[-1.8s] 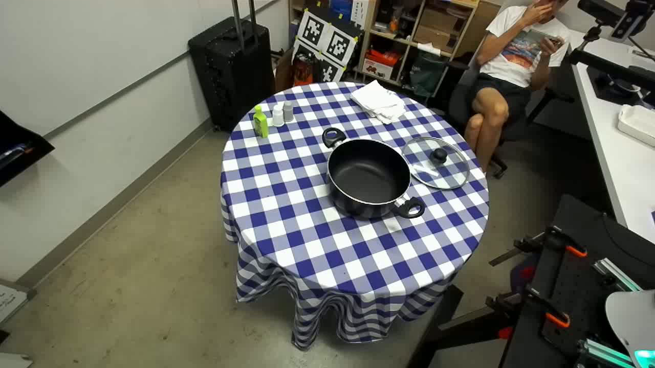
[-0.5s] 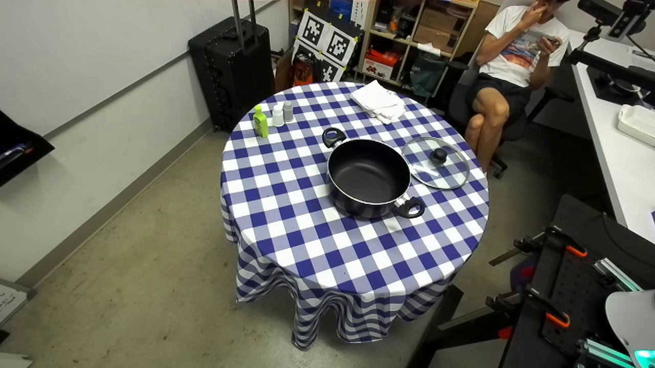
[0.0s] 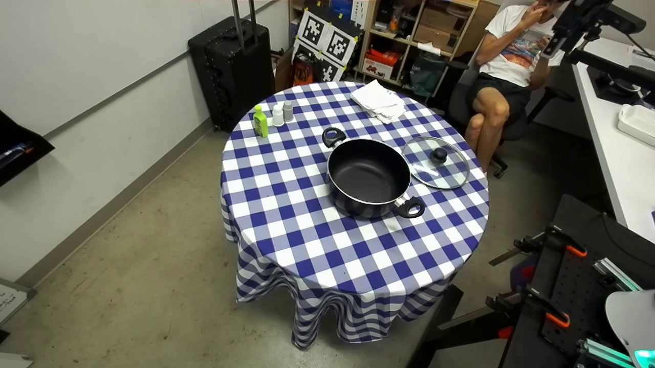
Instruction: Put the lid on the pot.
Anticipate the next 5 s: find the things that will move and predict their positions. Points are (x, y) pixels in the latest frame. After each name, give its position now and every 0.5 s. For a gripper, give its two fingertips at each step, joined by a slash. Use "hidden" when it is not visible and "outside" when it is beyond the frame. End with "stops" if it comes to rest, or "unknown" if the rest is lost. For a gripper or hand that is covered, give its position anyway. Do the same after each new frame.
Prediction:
gripper: (565, 50)/(548, 56) (501, 90)/(479, 98) (472, 113)/(451, 118) (462, 132)/(442, 137) (458, 145)/(439, 151) (458, 146)/(439, 151) (458, 141)/(436, 145) (451, 147)/(429, 150) (451, 151)/(429, 154) (453, 152)/(430, 156) (448, 157)/(435, 159)

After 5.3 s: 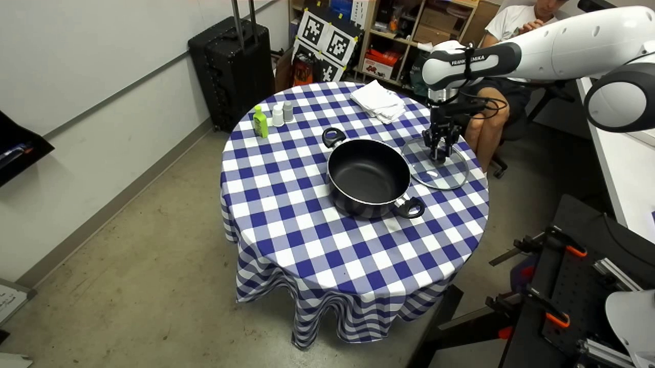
glass lid with black knob: (436, 163) (438, 157) (446, 131) (428, 107) (398, 113) (388, 134) (384, 149) (376, 160) (372, 167) stops
gripper: (448, 157)/(436, 159) (449, 153)/(437, 155) (463, 124)/(451, 126) (447, 97)/(435, 99) (420, 95)/(408, 101) (405, 120)/(395, 129) (400, 135)/(391, 143) (392, 143)/(383, 153) (386, 153)/(377, 162) stops

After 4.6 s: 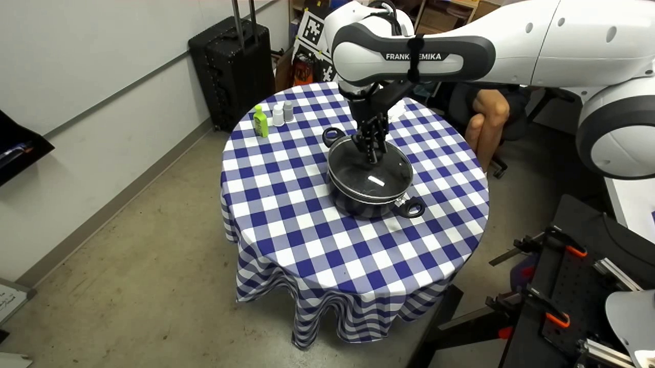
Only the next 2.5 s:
gripper: (384, 152)/(375, 161) (385, 153)/(376, 162) (384, 154)/(375, 163) (385, 154)/(375, 163) (387, 146)/(370, 163) (387, 112)/(368, 128)

